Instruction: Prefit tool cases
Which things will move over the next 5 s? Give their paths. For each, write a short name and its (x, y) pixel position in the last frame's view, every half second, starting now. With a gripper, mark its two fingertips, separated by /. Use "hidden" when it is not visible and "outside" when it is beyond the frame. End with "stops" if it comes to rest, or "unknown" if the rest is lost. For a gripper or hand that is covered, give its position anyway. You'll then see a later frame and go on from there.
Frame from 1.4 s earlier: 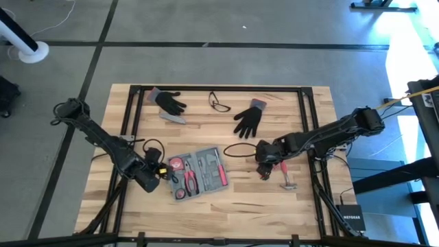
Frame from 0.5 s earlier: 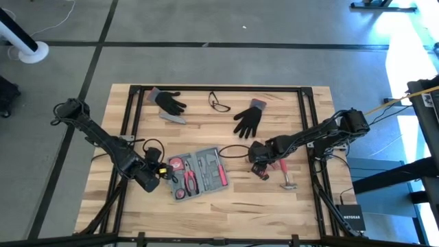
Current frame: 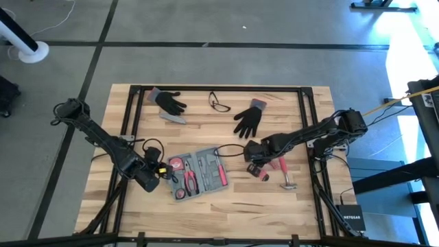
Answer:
pink bit holder: (268, 166) (266, 164) (265, 163) (263, 161) (261, 161) (261, 161) (261, 161) (256, 163) (230, 172) hidden hidden
robot's right gripper: (256, 162)/(257, 160) (251, 153)/(251, 153) (254, 159)/(260, 154) (254, 161)/(262, 156) (254, 162)/(261, 158) (259, 160)/(260, 159) (260, 159)/(261, 158) (249, 161)/(251, 160) (217, 163)/(218, 163) (241, 171)/(243, 166) (235, 181)/(236, 168)

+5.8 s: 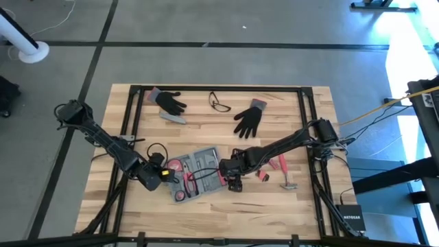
pink bit holder: hidden hidden hidden hidden (225, 176) (227, 171) (228, 167) (227, 167) (228, 166) (229, 164) (232, 158)
robot's right gripper: (230, 181)/(232, 167) (230, 181)/(231, 167) (230, 177)/(231, 167) (230, 173)/(231, 165) (231, 169)/(231, 163) (227, 164)/(235, 159) (226, 165)/(236, 164) (225, 163)/(235, 163) (226, 161)/(235, 162) (230, 158)/(230, 158) (232, 156)/(232, 156)

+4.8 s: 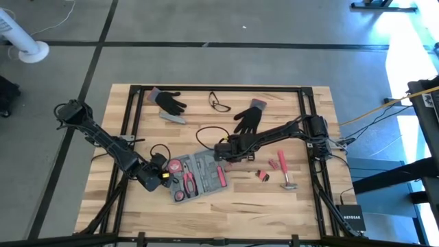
pink bit holder: (230, 162) (228, 157) (222, 158) hidden hidden hidden hidden hidden hidden (213, 171) (213, 170)
robot's right gripper: (231, 159)/(231, 159) (231, 151)/(231, 151) (213, 158)/(213, 158) (213, 162)/(213, 162) (213, 162)/(214, 162) (219, 160)/(224, 160) (219, 176)/(219, 176) (216, 177)/(216, 177) (213, 177)/(213, 177) (215, 171)/(215, 171) (216, 171)/(216, 171)

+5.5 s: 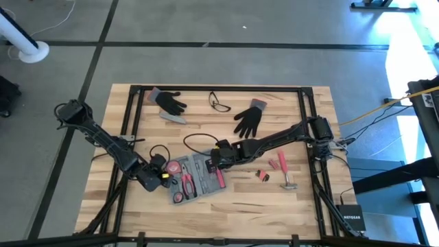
robot's right gripper: (217, 163)/(217, 163) (217, 166)/(217, 166) (214, 167)/(214, 167) (215, 171)/(215, 171) (215, 173)/(215, 173) (212, 174)/(212, 174) (211, 167)/(211, 167) (217, 162)/(217, 162) stops

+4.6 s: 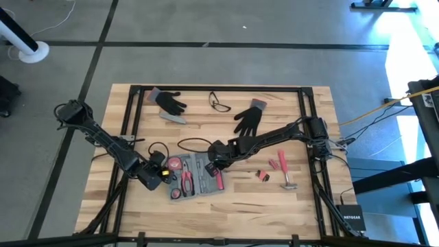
robot's right gripper: (216, 165)/(216, 165) (216, 165)/(216, 165) (214, 163)/(214, 163) (215, 163)/(215, 163) (214, 163)/(214, 163) (214, 165)/(214, 165) (219, 160)/(220, 160) (219, 170)/(219, 170) (220, 174)/(220, 174) (216, 176)/(216, 176) (213, 173)/(213, 173)

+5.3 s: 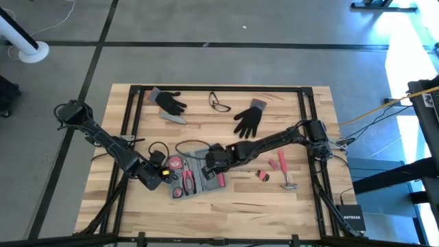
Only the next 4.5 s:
robot's right gripper: (213, 168)/(213, 168) (212, 165)/(212, 165) (212, 168)/(212, 168) (214, 162)/(214, 162) (216, 161)/(216, 161) (208, 165)/(208, 165) (208, 165)/(208, 165) (218, 161)/(218, 161) stops

